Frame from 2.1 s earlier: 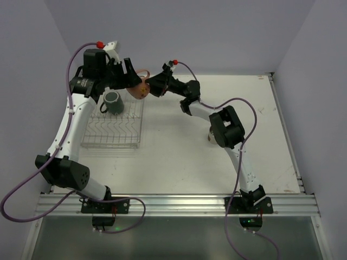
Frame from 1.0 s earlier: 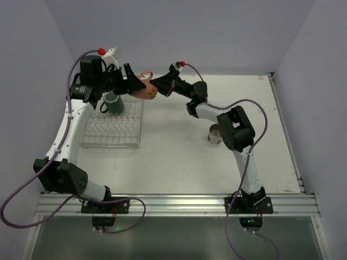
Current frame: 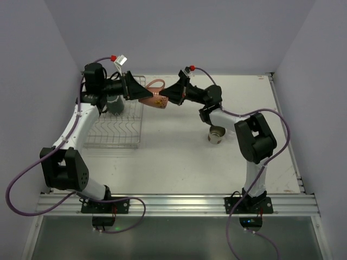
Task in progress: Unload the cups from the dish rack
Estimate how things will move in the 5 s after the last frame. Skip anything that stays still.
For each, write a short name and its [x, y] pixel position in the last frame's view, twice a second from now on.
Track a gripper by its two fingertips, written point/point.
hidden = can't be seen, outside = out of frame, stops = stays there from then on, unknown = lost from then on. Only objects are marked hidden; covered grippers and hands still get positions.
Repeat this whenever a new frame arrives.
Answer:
pink patterned mug: [155, 96] [156, 98] [157, 100] [164, 105] [191, 101] [209, 106] [215, 110] [214, 112] stops
robot's left gripper: [149, 93]/[153, 93] [151, 94]/[154, 95] [150, 92]/[153, 94] [142, 95]/[150, 98] [115, 101]/[133, 99] [112, 105]/[130, 102] [105, 110]/[124, 105] [96, 108]/[114, 101] [98, 107]/[115, 101] [97, 98]/[114, 94] [102, 95]/[119, 92]
robot's right gripper: [159, 94]/[158, 95] [161, 97]/[160, 97] [161, 101]/[161, 101] [166, 102]/[166, 103] [187, 100]/[188, 100] [203, 103]/[204, 103] [209, 108]/[210, 108] [208, 112]/[209, 112] [208, 112]/[209, 112] [207, 112]/[209, 112] [202, 112]/[213, 111]

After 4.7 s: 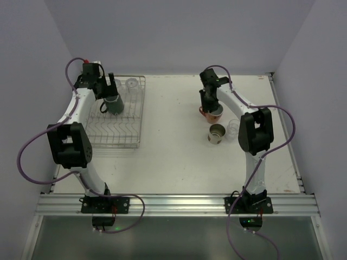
dark green mug: [113, 103] [113, 103] [113, 103] [113, 103] [112, 103] [111, 92] [127, 89] [149, 98] [157, 101] [163, 103] [166, 103]
robot's left gripper: [98, 97]/[116, 93] [104, 96]/[121, 93] [105, 100]/[122, 97] [106, 101]/[122, 99] [106, 101]/[121, 99] [101, 89]/[117, 86] [118, 83]/[132, 82] [142, 93]/[149, 97] [151, 98]/[155, 102] [158, 99]/[162, 104] [156, 96]/[163, 100]
robot's right gripper: [206, 112]/[210, 112] [201, 114]/[215, 113] [201, 114]/[216, 113] [200, 115]/[216, 114] [202, 111]/[218, 110] [198, 101]/[215, 102] [180, 98]/[192, 101] [173, 98]/[174, 107] [171, 94]/[169, 103] [165, 98]/[165, 99] [166, 98]/[166, 99]

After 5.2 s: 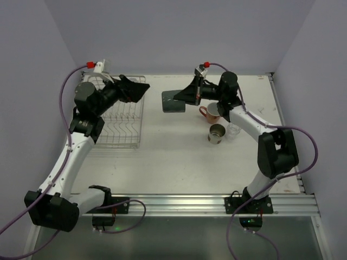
dark green mug: [173, 101] [216, 90] [236, 97] [239, 106] [237, 110] stops
robot's left gripper: [135, 82]/[149, 85] [115, 87]/[133, 83] [112, 85]/[131, 80] [111, 82]/[130, 76] [110, 86]/[128, 81] [110, 86]/[127, 80] [110, 86]/[128, 81] [110, 87]/[128, 81] [109, 87]/[127, 82] [108, 87]/[126, 81] [108, 82]/[127, 78]
robot's right gripper: [174, 97]/[174, 98] [211, 84]/[212, 85] [232, 94]/[233, 95] [231, 105]/[232, 105] [228, 111]/[229, 111] [227, 111]/[228, 111] [228, 111]/[229, 111] [226, 110]/[231, 111] [226, 103]/[234, 104] [221, 109]/[232, 112] [206, 110]/[217, 112]

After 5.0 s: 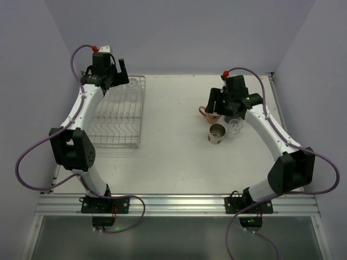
clear glass tumbler: [132, 87] [132, 87] [132, 87] [132, 87] [132, 87] [132, 87] [130, 84] [133, 70] [162, 93] [172, 100] [175, 102]
robot's left gripper: [108, 82]/[126, 79] [119, 78]/[136, 76] [126, 81]/[143, 80] [126, 82]/[142, 80] [127, 82]/[141, 81] [128, 85]/[140, 84] [124, 82]/[137, 81] [125, 59]/[139, 59] [157, 89]/[164, 90] [167, 95]/[172, 97] [174, 100]/[177, 102]
robot's right gripper: [207, 110]/[218, 112] [201, 110]/[211, 112] [201, 111]/[211, 112] [201, 111]/[211, 112] [201, 111]/[211, 113] [201, 112]/[211, 113] [201, 112]/[212, 113] [195, 111]/[205, 113] [187, 114]/[191, 117] [187, 116]/[186, 118] [185, 107]/[183, 109]

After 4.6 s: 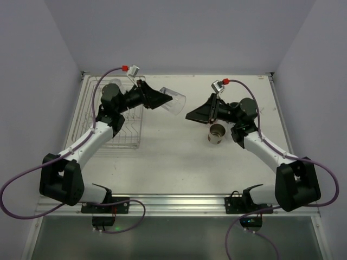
clear glass tumbler: [173, 101] [176, 102] [178, 104] [181, 106] [191, 127] [196, 128] stops
clear glass mug: [115, 88] [115, 88] [115, 88] [115, 88] hidden [115, 88] [115, 88] [115, 88] [115, 88] [114, 86] [111, 80]
robot's left gripper: [168, 95]/[172, 98] [175, 100]/[178, 103] [174, 101]/[179, 104] [130, 79]/[145, 76] [108, 90]/[126, 86] [105, 88]/[122, 83] [105, 90]/[122, 86] [107, 89]/[123, 85] [108, 90]/[124, 86] [112, 87]/[123, 85] [103, 78]/[116, 75]
robot's right gripper: [187, 115]/[186, 116] [184, 106]/[183, 108] [182, 104]/[182, 104] [181, 102]/[181, 102] [184, 130]/[184, 130] [193, 129]/[193, 128] [190, 128]/[192, 127] [188, 128]/[194, 126] [190, 123]/[198, 122] [194, 126]/[202, 124] [186, 124]/[195, 123]

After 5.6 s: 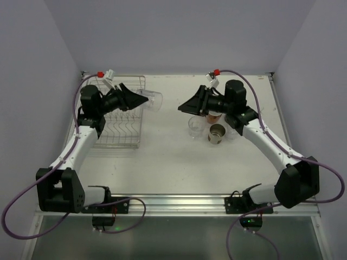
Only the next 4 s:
clear glass mug: [150, 100] [167, 103] [174, 103] [181, 103] [190, 107] [199, 116] [201, 120] [199, 121] [198, 122]
robot's left gripper: [143, 99]/[148, 98] [160, 102]/[163, 104] [165, 104]/[166, 106] [161, 107]/[166, 110] [134, 107]/[147, 103] [131, 110]/[145, 106] [131, 110]/[145, 106] [132, 110]/[146, 107] [132, 112]/[146, 109]
robot's right gripper: [178, 108]/[181, 109] [175, 107]/[176, 109] [174, 105]/[174, 105] [176, 111]/[176, 111] [190, 104]/[190, 104] [195, 118]/[195, 118] [194, 121]/[194, 121] [192, 123]/[193, 123] [188, 123]/[196, 122]

